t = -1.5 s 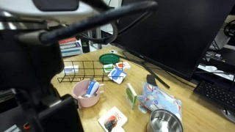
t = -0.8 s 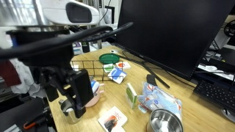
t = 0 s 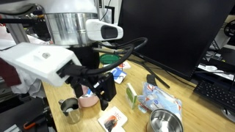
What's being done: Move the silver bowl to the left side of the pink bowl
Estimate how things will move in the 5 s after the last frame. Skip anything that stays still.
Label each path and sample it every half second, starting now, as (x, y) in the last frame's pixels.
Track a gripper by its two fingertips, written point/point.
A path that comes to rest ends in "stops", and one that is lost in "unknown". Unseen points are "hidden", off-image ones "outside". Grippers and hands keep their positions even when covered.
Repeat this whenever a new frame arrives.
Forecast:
gripper: (105, 106)/(81, 97) (113, 102)/(89, 95) (135, 107)/(113, 101) (151, 111)/(128, 106) (151, 111)/(128, 105) (152, 111)/(129, 105) (145, 110)/(124, 102) (144, 110)/(124, 102) (144, 110)/(124, 102) (144, 111)/(125, 101) (141, 111)/(123, 101)

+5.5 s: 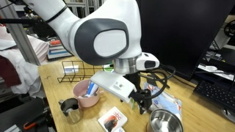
silver bowl with red base: (165, 125) (165, 125) (165, 125) (165, 125) (165, 125) (164, 125) (164, 124) (160, 118) (144, 98) (125, 81) (111, 72)
gripper: (142, 111)/(123, 101) (141, 111)/(123, 101) (147, 113)/(130, 102) (159, 114)/(141, 103) (156, 121)/(142, 111) (153, 121)/(147, 117) (152, 122)/(151, 121) (149, 119)/(148, 118) (137, 98)/(135, 97) (113, 77)/(112, 77) (102, 72)/(101, 72)

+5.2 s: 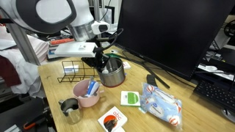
silver bowl with red base: (111, 72) (103, 70) (90, 62) (80, 61) (72, 64) (67, 70) (61, 75) (58, 80) (57, 85) (59, 89) (59, 89)
gripper: (102, 72)/(101, 72) (94, 72)/(93, 72) (83, 63)/(81, 63) (72, 63)/(71, 63) (64, 65)/(63, 65) (60, 71)/(58, 71) (55, 74)/(54, 74) (55, 77)/(55, 77) (55, 83)/(54, 82) (59, 85)/(57, 84) (63, 85)/(57, 81)

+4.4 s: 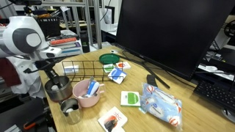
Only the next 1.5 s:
gripper: (58, 85)/(57, 84) (62, 85)/(57, 82) (64, 80)/(57, 77) (64, 72)/(56, 69)

